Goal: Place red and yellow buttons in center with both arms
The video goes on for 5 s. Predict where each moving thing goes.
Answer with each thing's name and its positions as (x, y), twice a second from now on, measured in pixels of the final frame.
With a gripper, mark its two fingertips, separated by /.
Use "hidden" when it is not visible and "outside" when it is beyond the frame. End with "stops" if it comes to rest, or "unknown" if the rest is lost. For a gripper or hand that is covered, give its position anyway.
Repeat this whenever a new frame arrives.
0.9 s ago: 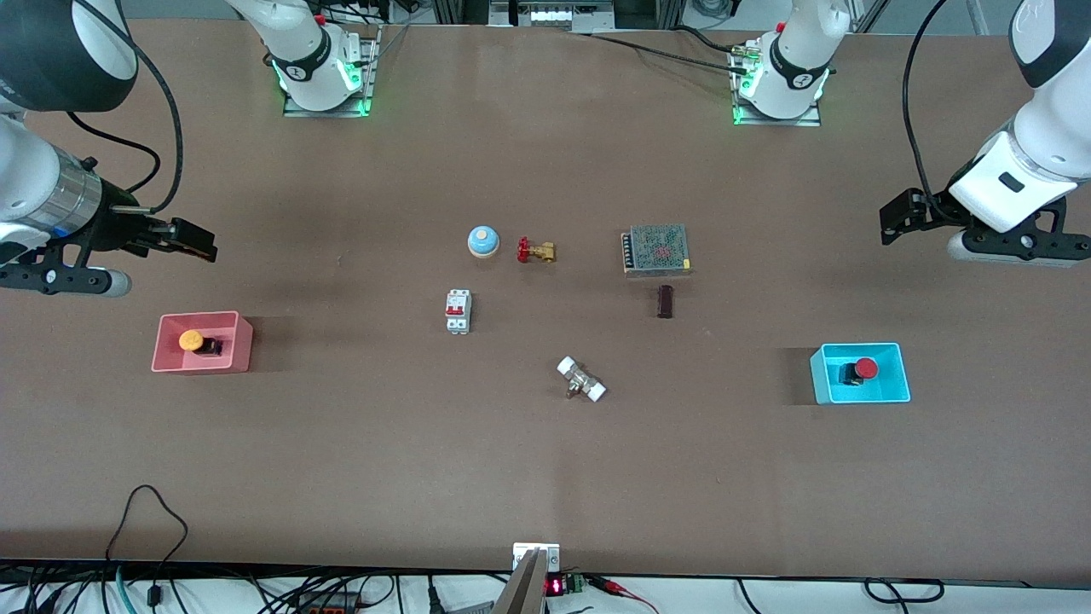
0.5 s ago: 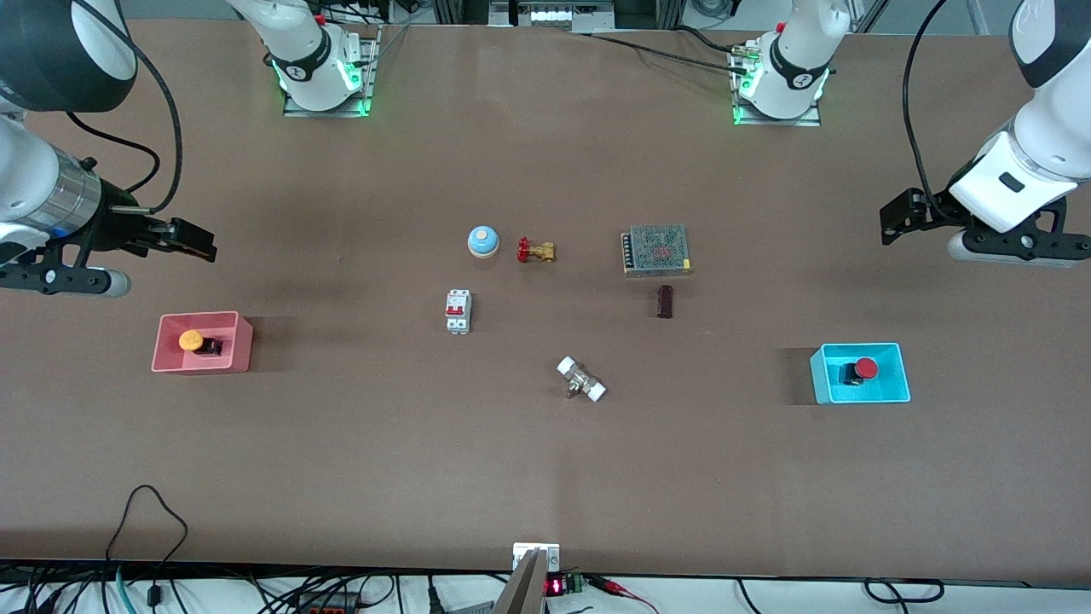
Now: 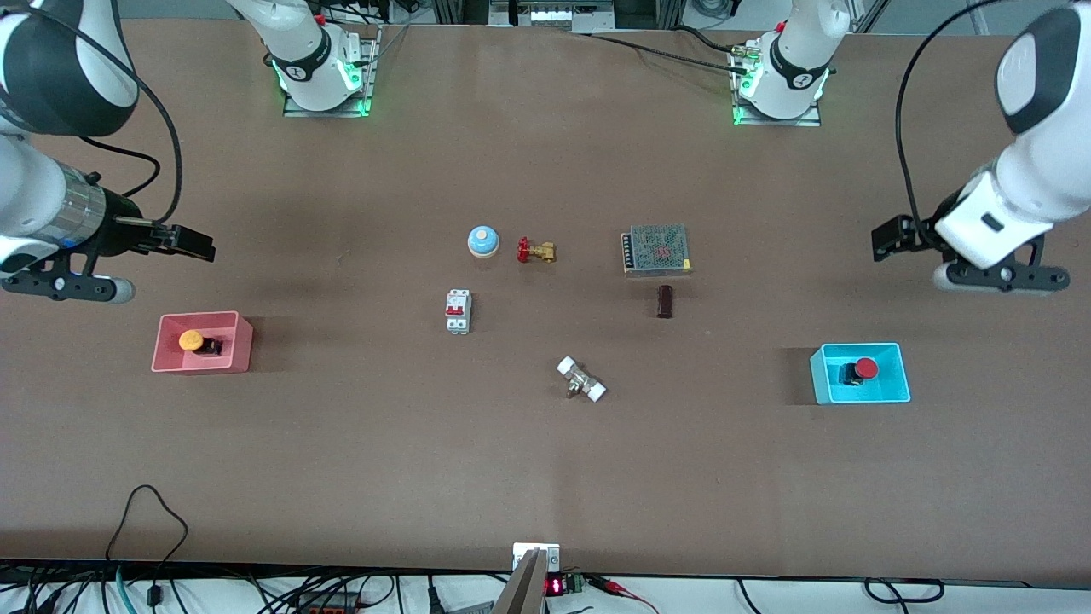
yellow push button: (199, 343) (199, 343) (199, 343) (199, 343) (199, 343) (199, 343) (197, 342) (181, 330) (257, 301) (328, 309) (341, 312)
red push button: (861, 370) (861, 370) (861, 370) (860, 370) (862, 372) (849, 377) (745, 369) (663, 363) stops
robot's left gripper: (876, 258)/(939, 262) (873, 340)/(930, 340) (853, 372)/(904, 371) (833, 374)/(879, 374) (845, 374)/(864, 374) (869, 380)/(889, 381) (742, 366)/(761, 366) (660, 368)/(677, 366) (653, 372)/(673, 369) (643, 375)/(688, 368) (695, 386)/(750, 387)
robot's right gripper: (150, 249)/(209, 255) (142, 289)/(199, 292) (146, 332)/(198, 332) (155, 345)/(205, 345) (172, 347)/(220, 343) (177, 347)/(222, 342) (192, 346)/(212, 344) (166, 335)/(188, 332) (248, 306)/(270, 306) (316, 317)/(337, 317) (328, 316)/(348, 316)

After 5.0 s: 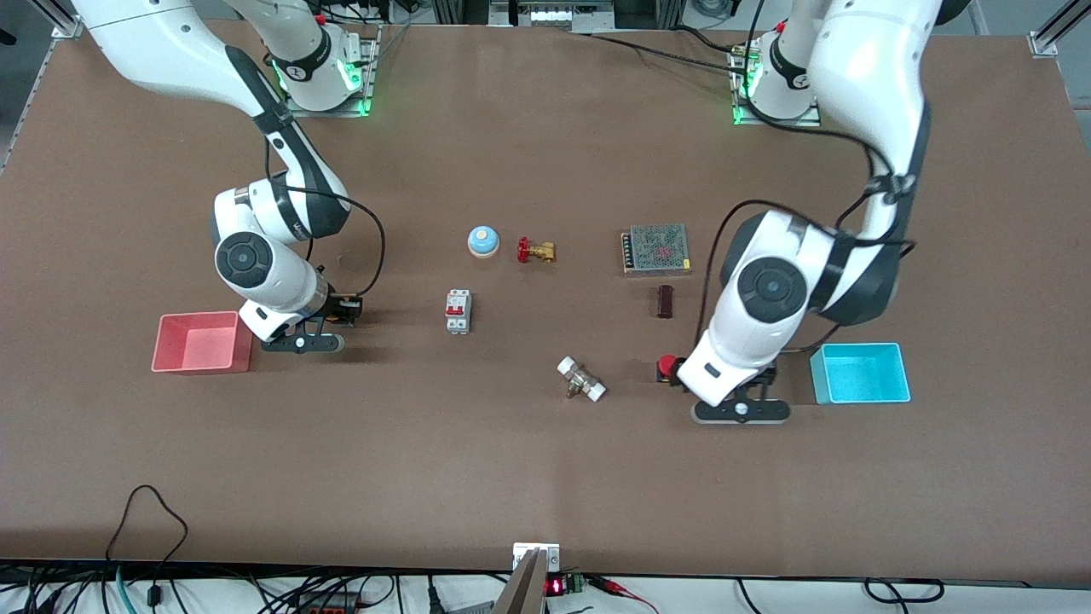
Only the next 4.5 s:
robot's left gripper: (686, 387)/(740, 387) (798, 357)/(863, 365) (875, 332)/(953, 340) (875, 335)/(948, 342) (876, 272)/(943, 277) (877, 270)/(946, 275) (877, 270)/(946, 275) (880, 269)/(947, 273) (887, 262)/(954, 265) (887, 262)/(955, 265)
robot's right gripper: (328, 316)/(348, 316) (328, 315)/(351, 315) (294, 329)/(341, 331) (204, 296)/(261, 301) (120, 247)/(183, 251) (133, 246)/(192, 250) stops

